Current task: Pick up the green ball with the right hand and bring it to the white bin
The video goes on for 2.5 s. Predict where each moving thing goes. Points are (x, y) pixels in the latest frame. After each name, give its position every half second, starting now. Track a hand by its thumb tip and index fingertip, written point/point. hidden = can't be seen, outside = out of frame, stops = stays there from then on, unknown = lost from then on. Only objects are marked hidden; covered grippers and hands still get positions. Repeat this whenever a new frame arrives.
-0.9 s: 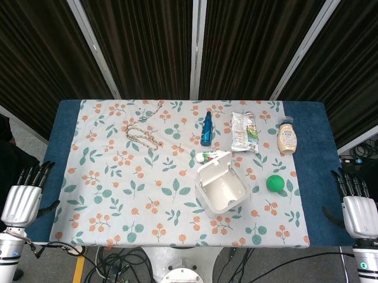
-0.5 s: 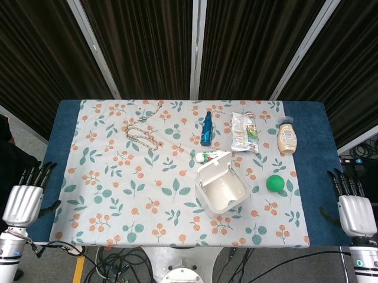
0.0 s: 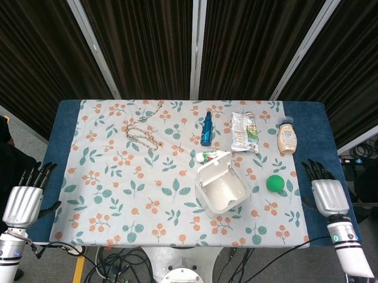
green ball: (275, 183) (275, 183) (275, 183) (275, 185) (283, 169) (246, 180)
right robot hand: (301, 197)/(302, 163) (282, 195)/(275, 163) (276, 195)/(267, 165) (275, 195)/(269, 176) (283, 179)/(279, 157) (249, 191)/(239, 170)

